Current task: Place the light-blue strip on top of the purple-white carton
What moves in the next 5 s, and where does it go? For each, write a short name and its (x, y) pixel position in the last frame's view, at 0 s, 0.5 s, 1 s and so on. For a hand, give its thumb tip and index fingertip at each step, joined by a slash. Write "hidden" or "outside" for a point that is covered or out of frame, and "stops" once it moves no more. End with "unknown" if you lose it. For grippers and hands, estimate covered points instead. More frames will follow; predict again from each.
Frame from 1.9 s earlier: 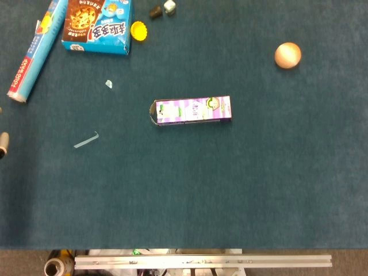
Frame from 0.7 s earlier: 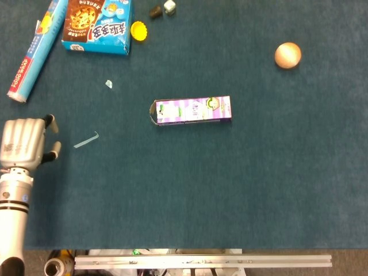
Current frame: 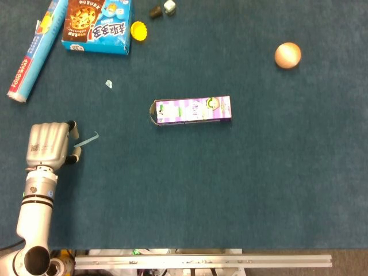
light-blue paper strip: (86, 141) (86, 141) (86, 141) (86, 141) (86, 140) (87, 139) (107, 121) (132, 112) hidden hidden hidden
left robot hand: (78, 148)/(76, 137) (80, 148)/(78, 140) (81, 147)/(78, 140) (82, 147)/(78, 142) (82, 145)/(80, 142) (83, 143)/(81, 141) (101, 124)/(100, 121) (126, 114)/(126, 111) (146, 114)/(147, 109) (155, 110)/(158, 104) (159, 107)/(163, 101)

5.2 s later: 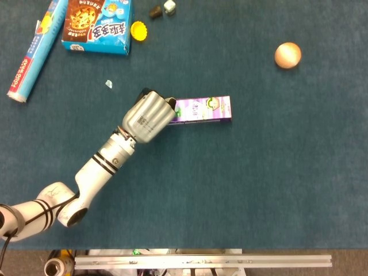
left robot hand: (161, 108)/(165, 102) (164, 111)/(167, 105) (164, 116)/(170, 105) (165, 121)/(175, 104) (139, 114)/(149, 87) (90, 105)/(96, 73) (47, 113)/(45, 83) (24, 127)/(19, 98) (19, 131)/(13, 100) (18, 132)/(12, 101) (15, 133)/(9, 102)
right robot hand: outside outside outside outside outside (340, 97)/(323, 58) (288, 90)/(257, 67) (243, 100)/(214, 83) (217, 109)/(192, 96) (201, 116)/(180, 106) (193, 118)/(175, 108)

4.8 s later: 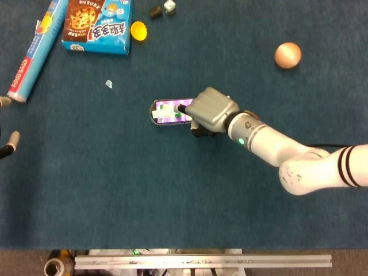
light-blue paper strip: (165, 113) (165, 113) (167, 110) (169, 110) (173, 110) (174, 110) (174, 110) (173, 111) stops
right robot hand: (194, 118)/(175, 109) (192, 118)/(174, 108) (196, 116)/(179, 105) (198, 117)/(181, 106) (201, 118)/(185, 107) (201, 119)/(184, 108) (202, 120)/(185, 109) (200, 117)/(183, 106) (200, 117)/(183, 106) (201, 119)/(184, 108) (201, 121)/(184, 111)

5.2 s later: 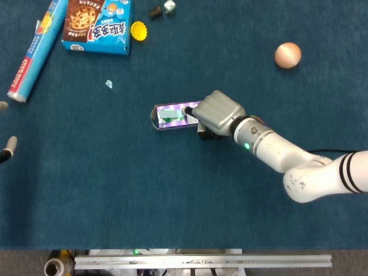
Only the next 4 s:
light-blue paper strip: (173, 114) (173, 114) (172, 115) (172, 115) (171, 116) (165, 118) stops
left robot hand: (14, 137)/(7, 106) (14, 137)/(7, 106) (14, 138)/(7, 106) (13, 138)/(6, 106) (12, 137)/(5, 105) (11, 137)/(3, 105) (10, 138)/(3, 106) (9, 136)/(2, 103) (8, 131)/(0, 98)
right robot hand: (201, 122)/(183, 111) (201, 123)/(183, 112) (199, 123)/(181, 113) (198, 124)/(181, 114) (194, 124)/(176, 113) (193, 125)/(175, 114) (191, 124)/(173, 113) (214, 111)/(192, 97) (288, 95)/(277, 67)

